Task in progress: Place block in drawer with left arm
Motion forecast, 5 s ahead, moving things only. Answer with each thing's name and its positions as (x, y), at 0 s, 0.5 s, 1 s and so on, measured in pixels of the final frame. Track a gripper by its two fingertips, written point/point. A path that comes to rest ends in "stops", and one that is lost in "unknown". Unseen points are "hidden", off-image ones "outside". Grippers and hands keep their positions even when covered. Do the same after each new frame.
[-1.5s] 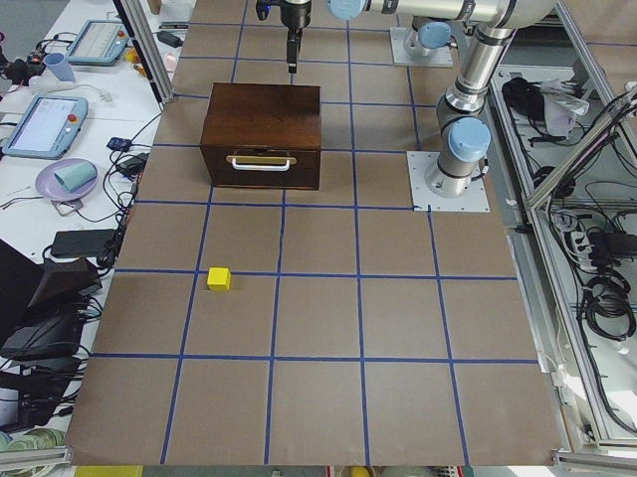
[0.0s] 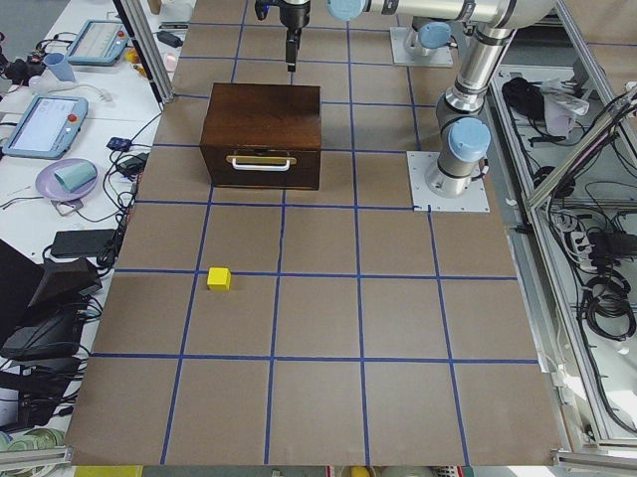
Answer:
robot's left gripper: (291, 72)/(295, 52) (291, 72)/(294, 52) (278, 84)/(281, 63) (262, 120)/(266, 98) (248, 155)/(255, 130) (245, 175)/(249, 147) (254, 186)/(256, 157) (262, 189)/(262, 161) (264, 190)/(262, 162) (265, 193)/(263, 166) (265, 196)/(263, 169)

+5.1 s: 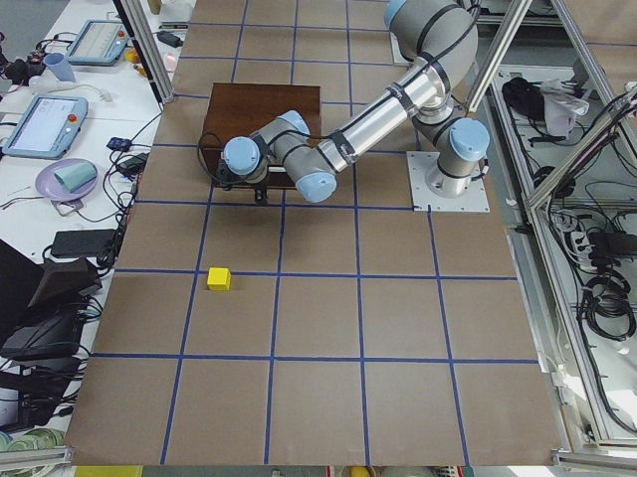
robot's left gripper: (265, 196)/(263, 169) (262, 199)/(260, 173) (259, 204)/(258, 177) (257, 206)/(257, 180) (257, 209)/(258, 182) (258, 211)/(259, 185) (258, 215)/(259, 190) (258, 217)/(260, 193) (258, 219)/(261, 195) stops

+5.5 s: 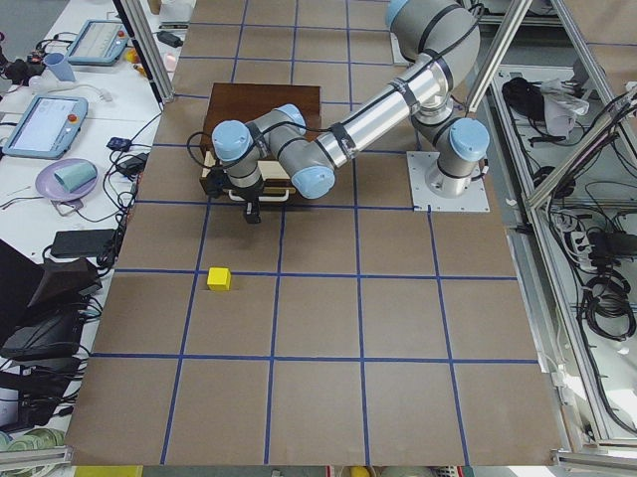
robot's left gripper: (258, 221)/(260, 198) (258, 223)/(261, 200) (257, 224)/(259, 201) (256, 226)/(259, 203) (257, 228)/(260, 205) (257, 229)/(260, 206) (257, 230)/(261, 207) (255, 230)/(258, 207) (254, 230)/(257, 207) (239, 235)/(244, 211) (225, 250)/(230, 227)

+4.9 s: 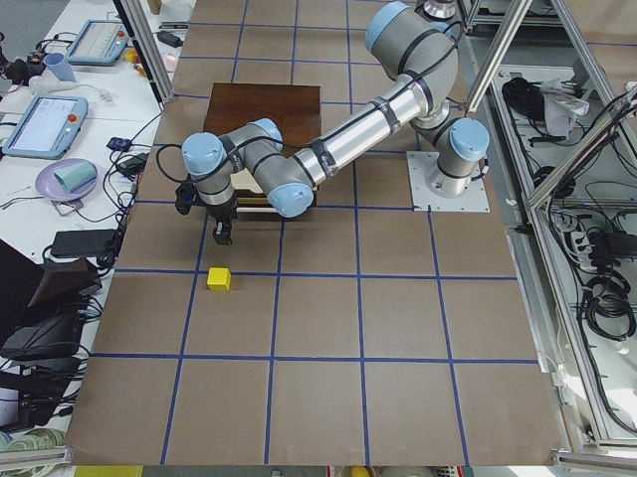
yellow block: (219, 279) (219, 279) (219, 279) (219, 279) (219, 279) (219, 279) (220, 276) (220, 272) (221, 268) (235, 245) (253, 216)
robot's left gripper: (229, 244)/(233, 220) (217, 266)/(223, 242) (208, 277)/(214, 253) (209, 282)/(217, 258) (212, 287)/(220, 264) (214, 290)/(221, 266) (215, 290)/(222, 269) (216, 287)/(221, 271) (216, 278)/(221, 262) (230, 253)/(236, 236) (251, 225)/(254, 208)

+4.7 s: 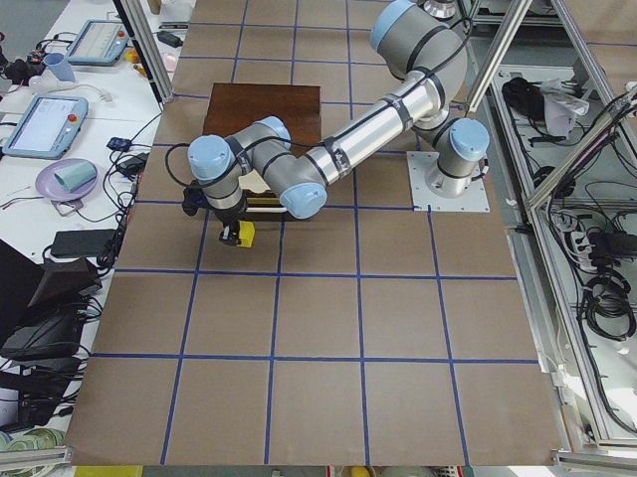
yellow block: (243, 234) (260, 203) (267, 174) (269, 162) (266, 167) (264, 171) (262, 175) stops
robot's left gripper: (239, 242)/(244, 225) (258, 213)/(260, 196) (266, 181)/(266, 165) (269, 165)/(269, 150) (265, 172)/(266, 158) (263, 180)/(264, 165) (259, 186)/(261, 171) (259, 184)/(260, 160) (267, 165)/(268, 140) (281, 135)/(283, 110) (301, 114)/(303, 89)

